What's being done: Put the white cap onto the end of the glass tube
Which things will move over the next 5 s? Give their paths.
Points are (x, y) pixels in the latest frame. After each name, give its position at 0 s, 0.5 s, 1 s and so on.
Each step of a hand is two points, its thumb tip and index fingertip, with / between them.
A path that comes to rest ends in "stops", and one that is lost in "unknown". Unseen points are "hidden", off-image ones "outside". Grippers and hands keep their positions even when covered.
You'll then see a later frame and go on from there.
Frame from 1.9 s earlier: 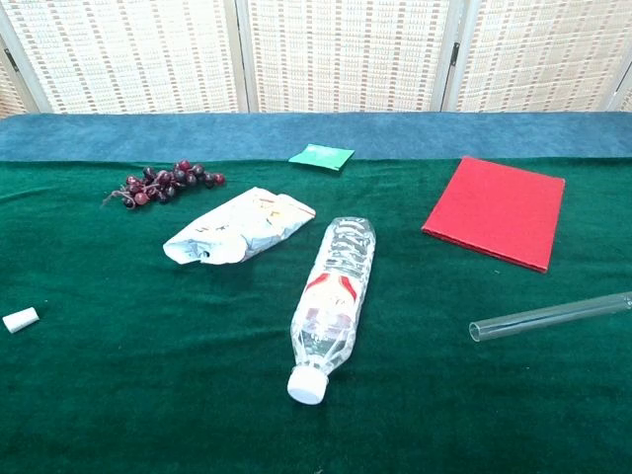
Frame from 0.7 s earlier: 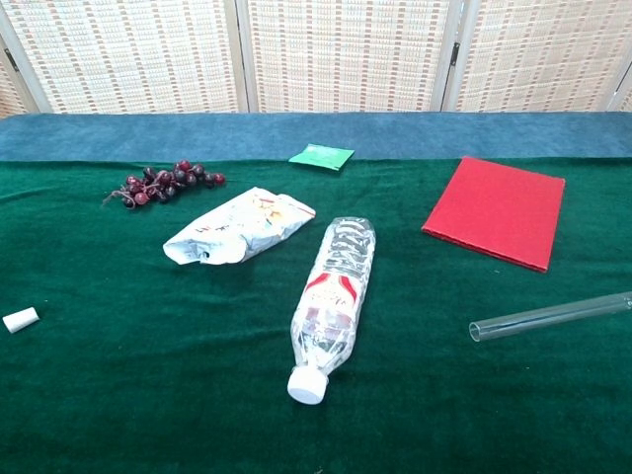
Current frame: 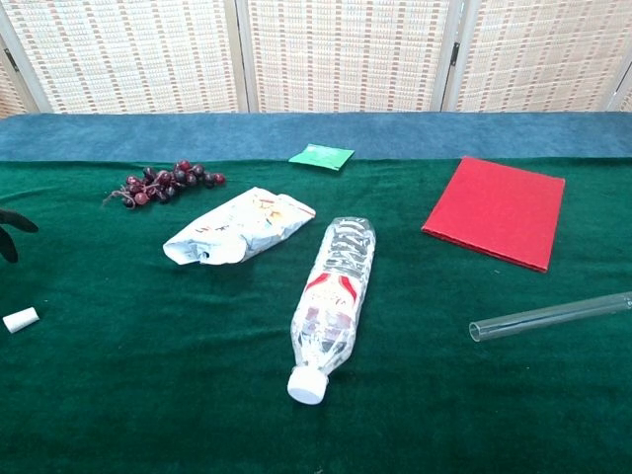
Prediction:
white cap: (21, 320) (21, 320) (35, 313) (51, 303) (55, 296) (55, 296) (55, 296) (55, 296) (55, 296) (55, 295) (45, 277)
left robot hand: (0, 310)/(38, 230) (0, 317)/(42, 238) (19, 315)/(61, 234) (39, 303)/(80, 220) (39, 288)/(79, 207) (18, 286)/(55, 216) (28, 301)/(45, 267) (42, 306)/(54, 279) (47, 307)/(58, 283) (49, 300)/(57, 283) (39, 281)/(47, 265)

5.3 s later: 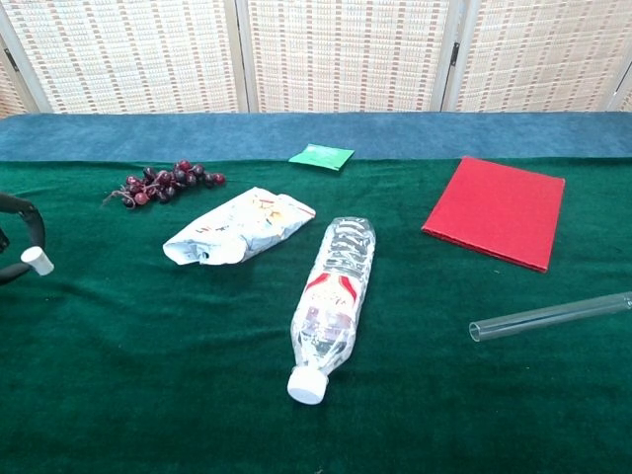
white cap: (38, 261) (18, 252) (11, 258) (9, 261) (5, 264) (5, 241) (36, 162) (84, 105) (124, 101) (140, 94) (148, 86)
clear glass tube: (554, 317) (554, 317) (554, 317) (554, 317) (553, 318) (546, 295) (467, 228) (359, 187) (281, 188) (254, 181) (247, 165)
left robot hand: (31, 265)/(38, 249) (11, 256)/(19, 240) (2, 261)/(10, 245) (0, 265)/(8, 249) (0, 268)/(3, 252) (0, 245)/(2, 227) (27, 168)/(33, 148) (72, 112)/(80, 90) (113, 108)/(120, 86) (129, 102)/(136, 79) (136, 94)/(142, 70)
right robot hand: outside (626, 266)/(608, 227) (595, 325)/(562, 293) (568, 327)/(540, 299) (563, 326)/(546, 306) (554, 304)/(543, 283) (479, 244)/(471, 221) (372, 208)/(369, 185) (296, 208)/(297, 189) (266, 200)/(268, 180) (259, 185)/(263, 166)

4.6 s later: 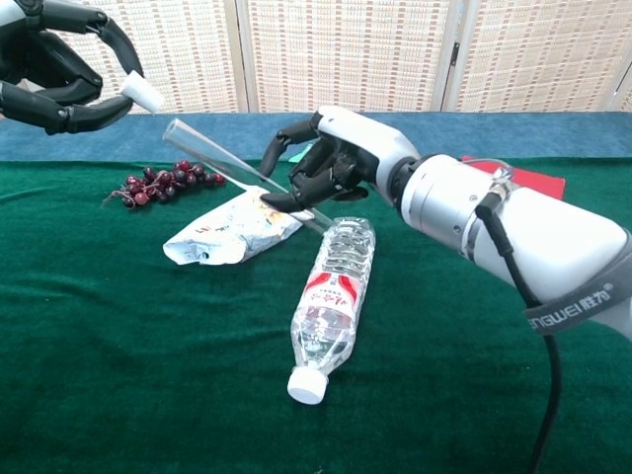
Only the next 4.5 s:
white cap: (142, 92) (149, 84) (148, 78) (145, 71) (158, 78) (253, 129) (420, 214) (431, 268) (427, 293) (420, 290)
clear glass tube: (251, 179) (246, 161) (236, 150) (224, 146) (235, 145) (336, 167) (499, 216) (511, 262) (506, 286) (498, 283)
left robot hand: (131, 100)/(138, 77) (137, 93)/(143, 68) (135, 89)/(142, 64) (135, 85)/(138, 57) (125, 95)/(138, 46) (87, 123)/(116, 47) (46, 139)/(68, 71) (55, 147)/(76, 79) (50, 147)/(71, 79) (32, 145)/(53, 77)
right robot hand: (262, 198)/(264, 178) (259, 182)/(263, 163) (249, 172)/(253, 152) (235, 170)/(240, 151) (247, 169)/(251, 149) (351, 185)/(348, 163) (515, 228)/(508, 205) (523, 272)/(515, 251) (519, 294)/(506, 272) (544, 237)/(510, 229)

